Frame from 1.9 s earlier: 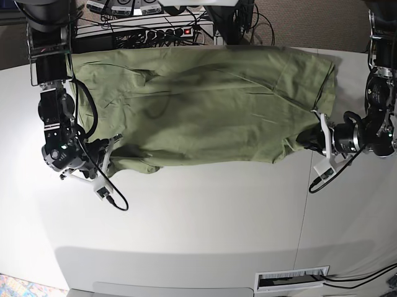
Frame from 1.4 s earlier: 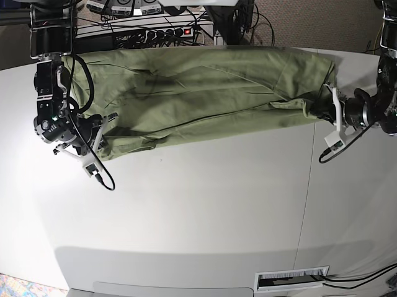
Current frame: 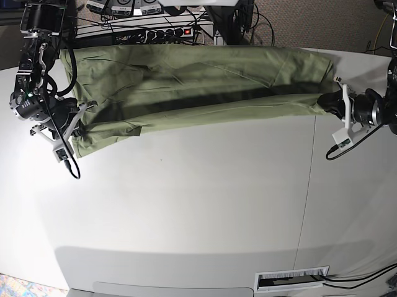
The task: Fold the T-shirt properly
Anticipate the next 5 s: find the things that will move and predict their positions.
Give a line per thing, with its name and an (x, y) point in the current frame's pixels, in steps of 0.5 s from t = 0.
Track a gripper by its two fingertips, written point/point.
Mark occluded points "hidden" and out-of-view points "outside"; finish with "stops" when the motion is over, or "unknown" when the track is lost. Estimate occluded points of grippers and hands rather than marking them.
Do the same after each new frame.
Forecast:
robot's left gripper: (319, 105)/(318, 104) (320, 94)/(316, 88) (319, 90)/(315, 84) (325, 97)/(321, 91) (328, 100)/(321, 93) (329, 101)/(320, 94) (329, 94)/(321, 88) (347, 120)/(339, 116) (335, 113)/(327, 111) (333, 99)/(325, 97) (322, 98)/(314, 96)
robot's right gripper: (80, 125)/(79, 125) (80, 123)/(77, 124) (86, 114)/(83, 115) (103, 116)/(101, 118) (107, 112)/(105, 113) (104, 111)/(103, 111) (104, 111)/(103, 111) (104, 110)/(103, 111) (102, 109)/(102, 109) (103, 104)/(103, 105) (103, 104)/(103, 105)

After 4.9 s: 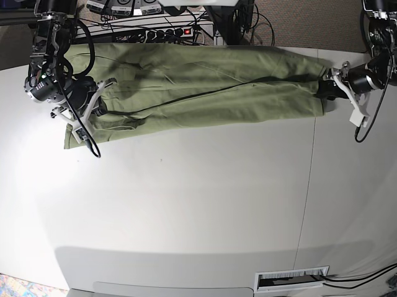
olive green T-shirt: (182, 87) (182, 87) (186, 93) (184, 97) (180, 101) (176, 104) (163, 103) (160, 102) (163, 101) (163, 101) (163, 105)
robot's left gripper: (322, 98)/(314, 97) (308, 95)/(301, 94) (310, 112)/(309, 111) (310, 123)/(309, 123) (298, 127)/(297, 126) (272, 135)/(270, 134) (224, 117)/(223, 116) (211, 123)/(209, 121) (216, 130)/(204, 118) (227, 114)/(226, 113) (228, 116)/(227, 115)
robot's right gripper: (103, 104)/(103, 105) (103, 105)/(103, 105) (107, 105)/(106, 105) (124, 104)/(123, 104) (134, 116)/(134, 116) (136, 115)/(136, 115) (136, 114)/(135, 115) (135, 114)/(135, 114) (135, 116)/(135, 116) (129, 117)/(129, 117) (128, 114)/(128, 114)

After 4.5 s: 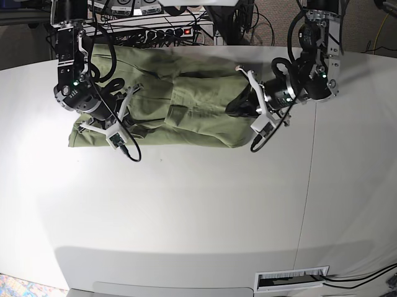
olive green T-shirt: (163, 101) (163, 105) (171, 110) (171, 110) (171, 110) (171, 110) (171, 110) (172, 111) (172, 111) (161, 108) (157, 109)
robot's left gripper: (227, 114)/(226, 113) (228, 116)/(227, 115) (241, 126)/(241, 125) (239, 126)/(239, 126) (239, 126)/(238, 126) (238, 125)/(238, 125) (238, 125)/(238, 125) (238, 125)/(237, 124) (220, 113)/(219, 112) (175, 92)/(174, 92) (167, 95)/(166, 94)
robot's right gripper: (129, 117)/(129, 117) (128, 114)/(128, 114) (122, 99)/(121, 100) (111, 79)/(101, 84) (92, 75)/(79, 77) (101, 86)/(90, 86) (126, 95)/(114, 97) (133, 96)/(131, 96) (129, 111)/(126, 111) (130, 117)/(128, 118) (178, 108)/(176, 109)

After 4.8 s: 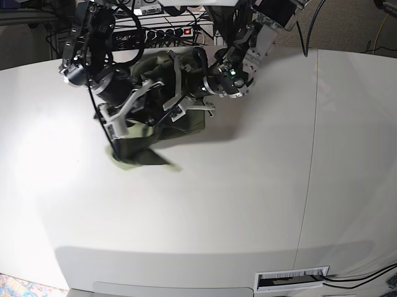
olive green T-shirt: (154, 106) (163, 112) (172, 118) (176, 119) (185, 119) (199, 118) (199, 119) (197, 121) (195, 123) (196, 123) (198, 123)
robot's left gripper: (166, 93)/(166, 92) (182, 110)/(181, 110) (188, 116)/(187, 115) (192, 115)/(190, 113) (208, 124)/(205, 121) (235, 136)/(232, 134) (255, 133)/(252, 130) (245, 111)/(242, 108) (220, 109)/(216, 107) stops
robot's right gripper: (161, 115)/(159, 116) (187, 100)/(186, 101) (177, 117)/(175, 118) (174, 118)/(172, 119) (173, 118)/(171, 119) (171, 119)/(169, 120) (172, 120)/(170, 121) (183, 129)/(181, 130) (198, 117)/(196, 118) (221, 106)/(218, 110) (225, 108)/(220, 114)

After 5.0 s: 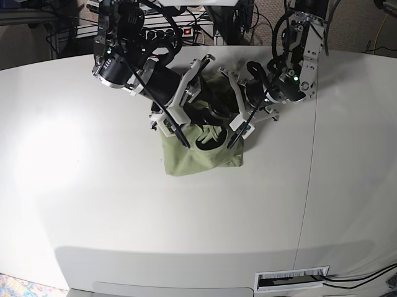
robot's left gripper: (222, 110)/(219, 108) (246, 123)/(243, 120) (250, 122)/(246, 119) (251, 125)/(248, 122) (251, 125)/(248, 122) (251, 125)/(248, 122) (251, 125)/(247, 122) (259, 127)/(255, 124) (285, 130)/(282, 127) stops
robot's right gripper: (225, 108)/(220, 114) (213, 111)/(207, 118) (186, 87)/(179, 92) (148, 99)/(141, 103) (155, 95)/(140, 104) (172, 92)/(158, 102) (167, 99)/(166, 100) (215, 92)/(214, 93) (238, 77)/(237, 78) (243, 63)/(239, 69) (237, 93)/(231, 102)

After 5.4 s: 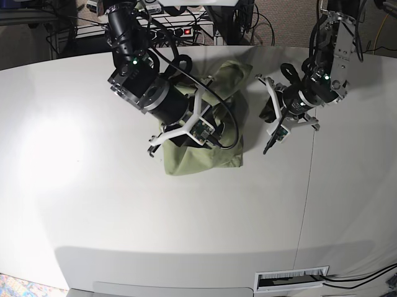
robot's left gripper: (263, 121)/(260, 119) (230, 134)/(227, 131) (230, 151)/(222, 145) (248, 155)/(239, 149) (254, 153)/(246, 150) (245, 145)/(238, 143) (222, 154)/(222, 153) (222, 189)/(221, 189) (212, 162)/(208, 159) (251, 167)/(244, 163) (230, 155)/(223, 152)
robot's right gripper: (211, 133)/(204, 142) (171, 151)/(170, 152) (153, 131)/(152, 132) (153, 129)/(152, 130) (153, 128)/(152, 128) (154, 127)/(152, 127) (154, 126)/(153, 127) (154, 125)/(152, 126) (154, 118)/(153, 119) (154, 116)/(152, 117) (157, 116)/(156, 117)

